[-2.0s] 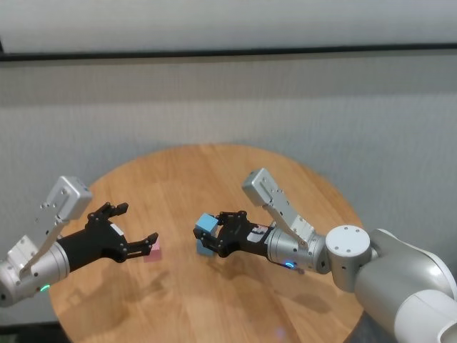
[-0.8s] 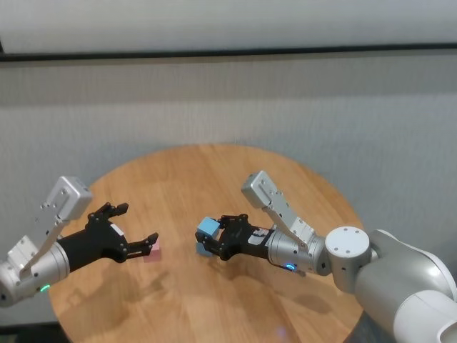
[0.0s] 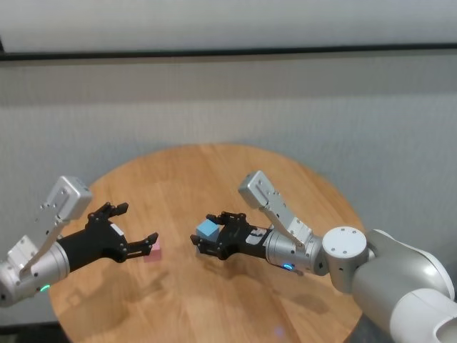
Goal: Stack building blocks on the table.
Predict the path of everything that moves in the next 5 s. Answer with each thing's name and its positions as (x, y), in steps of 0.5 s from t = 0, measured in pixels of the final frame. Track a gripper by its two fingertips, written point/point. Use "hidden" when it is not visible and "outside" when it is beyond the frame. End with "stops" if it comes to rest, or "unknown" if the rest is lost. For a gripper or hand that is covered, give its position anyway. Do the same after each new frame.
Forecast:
robot's left gripper: (128, 201)/(156, 229) (128, 200)/(156, 229) (128, 200)/(156, 229) (126, 201)/(154, 229) (110, 206)/(139, 232) (107, 211)/(136, 236) (126, 222)/(154, 245) (136, 229)/(163, 252) (139, 230)/(166, 253) (142, 232)/(168, 255) (144, 233)/(171, 256)
robot's right gripper: (190, 233)/(205, 216) (202, 206)/(226, 182) (243, 184)/(273, 158) (258, 189)/(289, 164) stops

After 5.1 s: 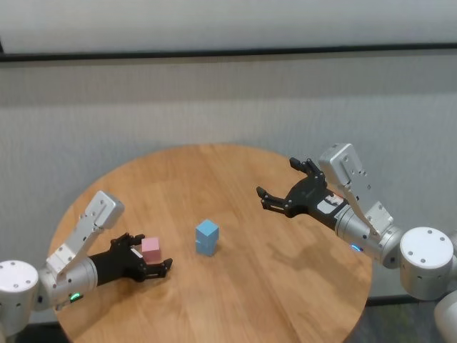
pink cube: (151, 249) (151, 249) (152, 250) (154, 250) (156, 246) (160, 223) (166, 207) (188, 211) (205, 217) (211, 217) (208, 219)
robot's left gripper: (145, 233)/(171, 256) (147, 234)/(173, 257) (149, 235)/(173, 256) (153, 238)/(170, 253) (150, 228)/(164, 241) (152, 200)/(167, 214) (170, 191)/(185, 207) (191, 195)/(206, 211) (206, 200)/(220, 216) (210, 203)/(225, 218) (210, 204)/(225, 218)

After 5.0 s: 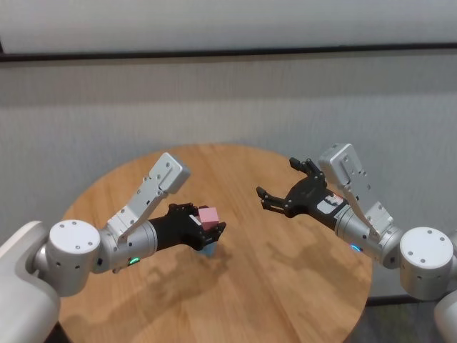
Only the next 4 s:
robot's left gripper: (210, 204)/(225, 218) (212, 204)/(227, 218) (212, 204)/(227, 217) (211, 202)/(225, 216) (210, 202)/(225, 216) (207, 196)/(229, 217) (189, 173)/(217, 197) (149, 156)/(179, 178) (133, 156)/(163, 179)

